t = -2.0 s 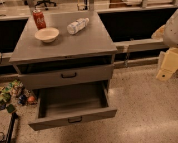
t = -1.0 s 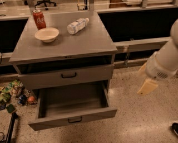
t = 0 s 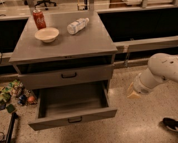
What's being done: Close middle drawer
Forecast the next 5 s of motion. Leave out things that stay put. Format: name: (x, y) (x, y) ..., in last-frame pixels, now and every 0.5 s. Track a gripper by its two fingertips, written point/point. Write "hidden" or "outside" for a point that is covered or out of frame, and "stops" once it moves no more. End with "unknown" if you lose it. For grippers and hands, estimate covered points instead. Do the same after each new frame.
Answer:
grey drawer with black handle: (73, 106) (73, 106) (73, 106) (73, 106) (73, 106) (73, 106) (73, 106) (73, 103) (72, 101) (72, 100) (72, 98)
robot gripper: (127, 95)/(128, 97) (119, 104)/(119, 106) (113, 112)/(114, 115) (109, 117)/(110, 121) (108, 120)/(109, 123) (105, 121)/(105, 124) (100, 119)/(100, 122) (98, 117)/(98, 119) (97, 114)/(97, 117) (96, 111)/(97, 114) (96, 109)/(96, 111)

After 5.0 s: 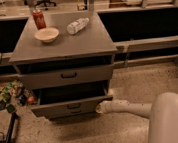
grey drawer with black handle: (72, 98) (72, 96) (72, 95) (71, 94) (71, 94) stops
robot gripper: (96, 109)/(96, 111) (95, 106)/(96, 109) (95, 102)/(96, 105) (95, 100)/(96, 102) (95, 99)/(95, 101) (94, 97)/(95, 100) stops

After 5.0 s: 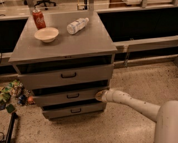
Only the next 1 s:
robot gripper: (95, 96)/(96, 99) (95, 99)/(96, 101) (97, 106)/(97, 109)

